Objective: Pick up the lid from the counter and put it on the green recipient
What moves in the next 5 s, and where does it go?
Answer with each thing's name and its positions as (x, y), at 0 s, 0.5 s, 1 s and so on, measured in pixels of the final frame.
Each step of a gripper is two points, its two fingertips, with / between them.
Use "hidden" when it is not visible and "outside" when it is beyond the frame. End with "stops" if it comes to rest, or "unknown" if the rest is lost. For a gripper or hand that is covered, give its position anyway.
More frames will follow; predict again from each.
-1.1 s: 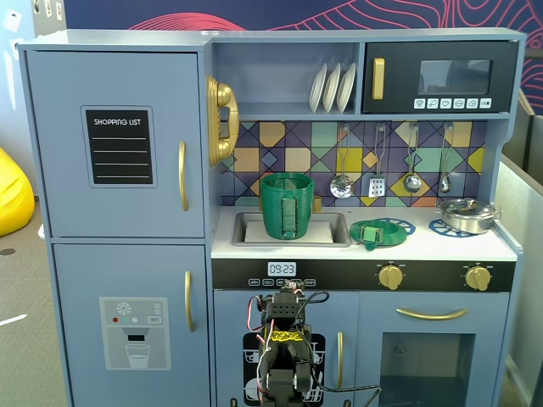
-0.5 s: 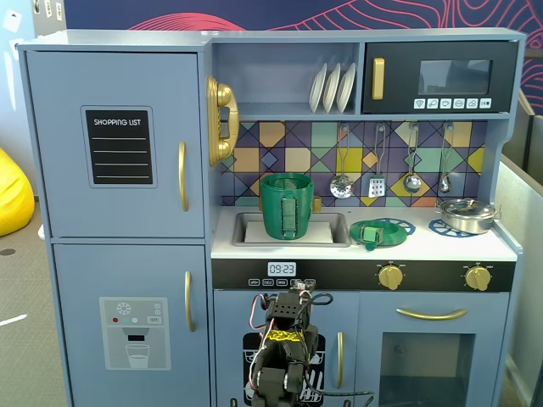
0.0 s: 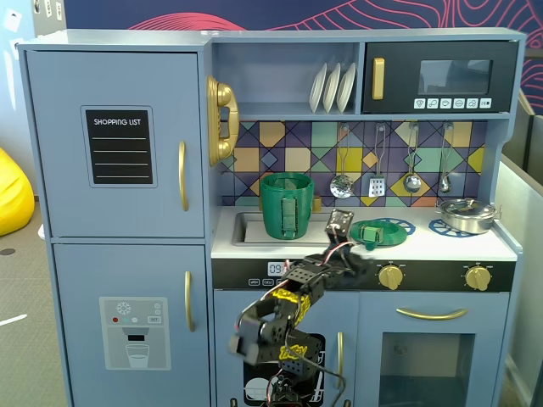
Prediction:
green plastic lid: (378, 233) (378, 233) (378, 233) (367, 221) (337, 192) (307, 162) (293, 167) (288, 173) (285, 179) stops
black robot gripper: (361, 259)/(367, 259) (366, 241)/(384, 242) (366, 233)/(385, 234) (356, 222)/(368, 223) (329, 192)/(340, 193) (301, 162)/(313, 163) (288, 168)/(300, 168) (285, 174)/(297, 174) (284, 180)/(297, 181) (283, 177)/(308, 175) (284, 208)/(311, 208)

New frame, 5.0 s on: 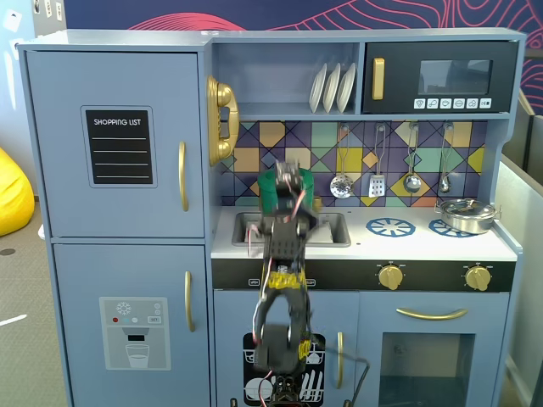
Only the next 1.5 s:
black robot gripper: (284, 208)/(311, 208) (288, 287)/(296, 287) (288, 299)/(293, 299) (288, 299)/(293, 299)

